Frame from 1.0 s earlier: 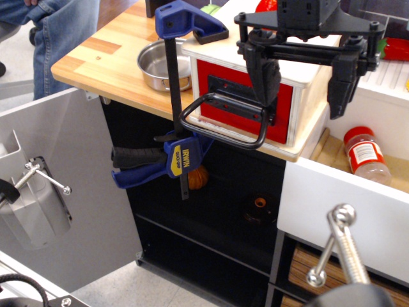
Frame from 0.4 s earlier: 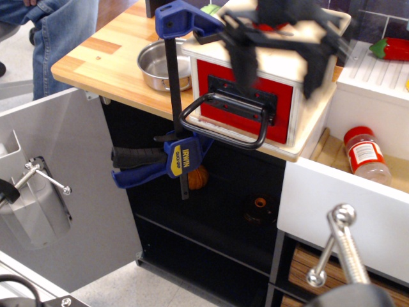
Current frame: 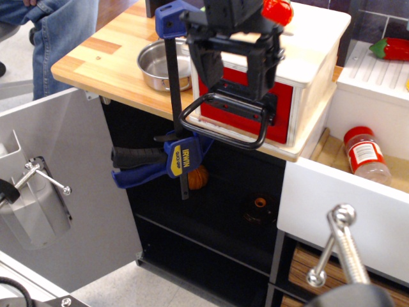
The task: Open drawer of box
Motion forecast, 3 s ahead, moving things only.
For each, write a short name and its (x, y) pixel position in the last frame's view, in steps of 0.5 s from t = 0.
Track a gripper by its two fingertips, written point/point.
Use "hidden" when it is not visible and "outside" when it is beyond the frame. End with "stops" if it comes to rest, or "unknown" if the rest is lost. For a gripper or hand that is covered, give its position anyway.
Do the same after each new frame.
red-fronted wooden drawer with black handle: (253, 90) (253, 90) (253, 90) (247, 96) (238, 107) (225, 121) (222, 125)
black robot gripper: (211, 90)/(258, 100) (200, 100)/(244, 114) (201, 118)/(243, 132) (189, 137)/(232, 152) (173, 154)/(219, 171) (154, 168)/(202, 189) (150, 172)/(197, 194)

